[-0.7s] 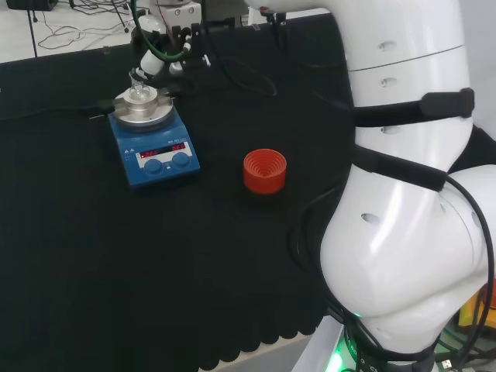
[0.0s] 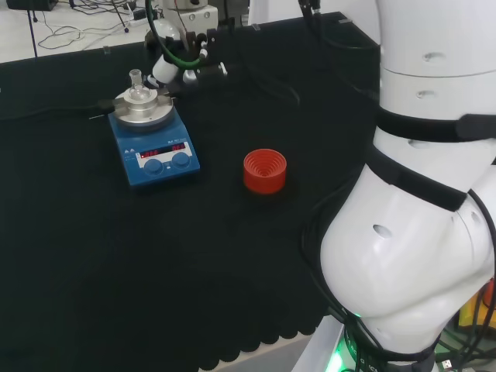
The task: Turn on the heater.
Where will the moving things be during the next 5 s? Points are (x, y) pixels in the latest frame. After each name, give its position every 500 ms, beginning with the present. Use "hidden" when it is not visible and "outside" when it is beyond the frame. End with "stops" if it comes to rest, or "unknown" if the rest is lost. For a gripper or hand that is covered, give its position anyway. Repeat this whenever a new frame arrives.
robot's hand: (149, 70) (160, 101) (171, 132) (180, 147) (179, 146) (175, 155) (177, 160) (177, 162) stops

